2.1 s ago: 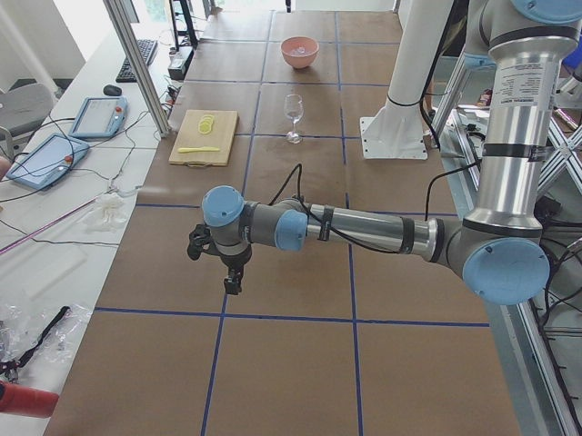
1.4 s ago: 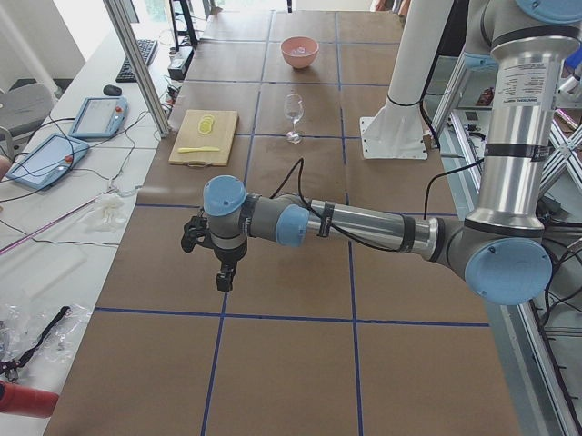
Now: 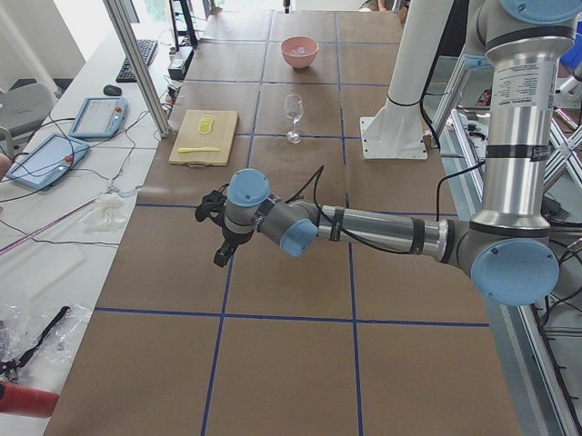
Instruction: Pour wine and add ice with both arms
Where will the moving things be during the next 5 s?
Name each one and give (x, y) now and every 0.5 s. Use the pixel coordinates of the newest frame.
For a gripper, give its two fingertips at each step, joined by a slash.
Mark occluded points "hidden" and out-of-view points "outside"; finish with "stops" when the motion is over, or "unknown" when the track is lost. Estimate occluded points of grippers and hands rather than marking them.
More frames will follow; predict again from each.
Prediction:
robot's left gripper: (223, 263)/(241, 239) (246, 249)/(262, 228) (277, 232)/(290, 210) (297, 223)/(308, 201) (305, 220)/(314, 198) (309, 215)/(317, 196) (305, 215)/(311, 196) (305, 216)/(309, 196) (303, 219)/(307, 200) (297, 221)/(301, 202) (294, 221)/(299, 204)

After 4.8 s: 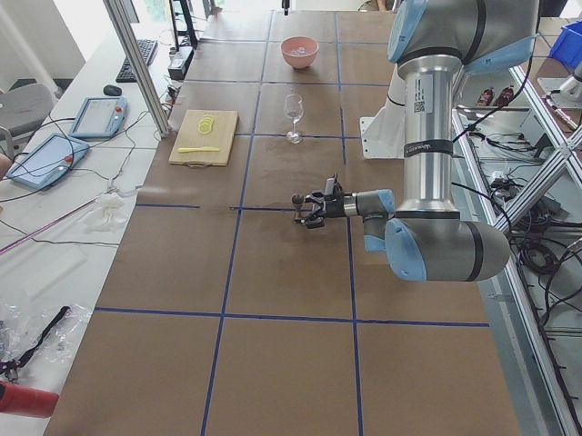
steel jigger: (298, 208) (297, 208) (296, 208) (296, 208) (284, 189) (285, 161) (287, 132) (289, 114) (290, 103) (287, 102) (285, 102)
robot's left gripper: (295, 220)/(299, 202) (293, 221)/(297, 205) (292, 218)/(295, 208) (290, 214)/(291, 209) (276, 185)/(278, 182) (277, 154)/(279, 151) (284, 126)/(287, 124) (285, 116)/(288, 115) (285, 106)/(288, 107) (283, 104)/(286, 106) (278, 105)/(281, 107)

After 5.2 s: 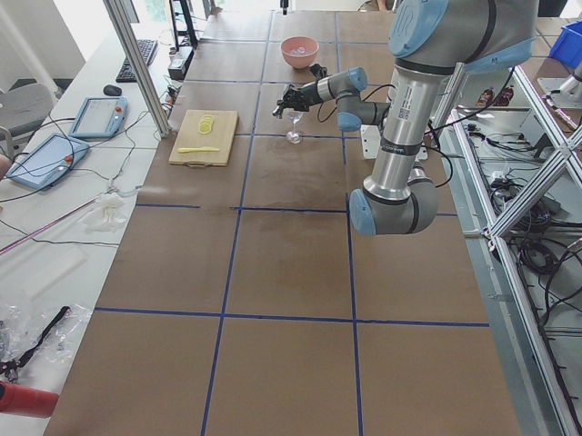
steel jigger: (284, 102) (284, 100) (284, 100) (284, 99) (283, 95) (282, 97) (282, 115) (283, 141) (284, 169) (284, 198) (285, 208)
robot's left gripper: (278, 105)/(281, 108) (278, 104)/(281, 107) (278, 103)/(281, 108) (278, 102)/(281, 106) (278, 99)/(280, 103) (276, 96)/(279, 100) (276, 122)/(279, 123) (279, 165)/(282, 163) (281, 203)/(284, 199) (283, 212)/(285, 208) (283, 214)/(285, 210)

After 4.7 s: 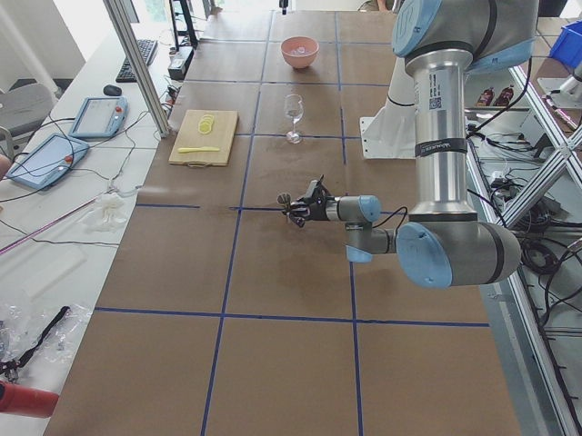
steel jigger: (285, 207) (286, 209) (288, 210) (292, 209) (294, 210) (297, 210) stops
robot's left gripper: (283, 212)/(285, 208) (283, 215)/(285, 210) (284, 215)/(286, 210) (289, 214)/(291, 209) (291, 214)/(293, 210) (292, 215)/(293, 211) (292, 215)/(294, 211) (292, 218)/(296, 209) (294, 223)/(302, 206) (305, 227)/(317, 210) (300, 252)/(317, 239)

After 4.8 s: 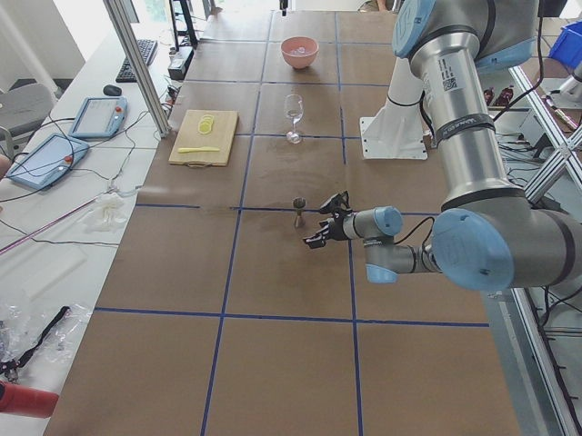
clear ice cube: (301, 51) (301, 51) (301, 51) (301, 51) (302, 51) (303, 51) (298, 53) (294, 56) (289, 59) (296, 84) (296, 91)
robot's left gripper: (304, 241)/(320, 226) (291, 268)/(310, 255) (270, 274)/(291, 261) (268, 275)/(289, 261) (267, 275)/(288, 261) (267, 274)/(288, 260) (267, 273)/(288, 259) (267, 271)/(287, 257) (264, 269)/(285, 255) stops
robot's right gripper: (284, 20)/(282, 15) (293, 31)/(292, 25) (304, 47)/(301, 40) (306, 56)/(301, 47) (307, 57)/(300, 49) (306, 57)/(300, 51) (305, 57)/(302, 54) (299, 48)/(297, 46) (289, 62)/(289, 61) (296, 87)/(297, 86) (297, 96)/(298, 95)

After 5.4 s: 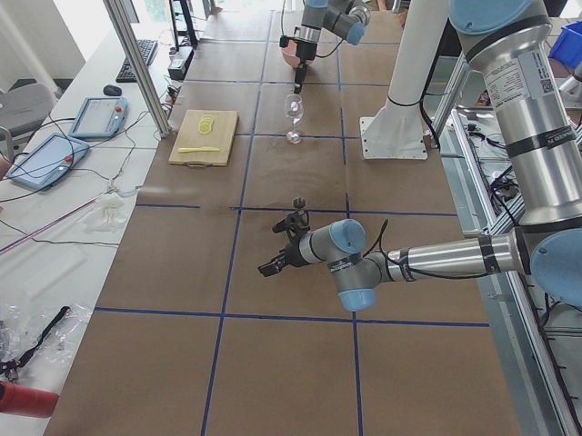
clear ice cube: (296, 94) (295, 104) (294, 113) stops
robot's left gripper: (260, 269)/(280, 255) (260, 269)/(279, 253) (260, 264)/(279, 247) (243, 259)/(260, 240) (222, 260)/(241, 239) (228, 273)/(246, 249) (246, 271)/(262, 245) (264, 281)/(278, 253) (268, 312)/(280, 283) (253, 302)/(266, 273) (248, 298)/(260, 269)
robot's right gripper: (297, 97)/(298, 96) (294, 91)/(297, 87) (285, 68)/(286, 61) (277, 39)/(274, 31) (274, 24)/(271, 16) (276, 19)/(273, 11) (279, 18)/(277, 11) (283, 18)/(280, 11) stops

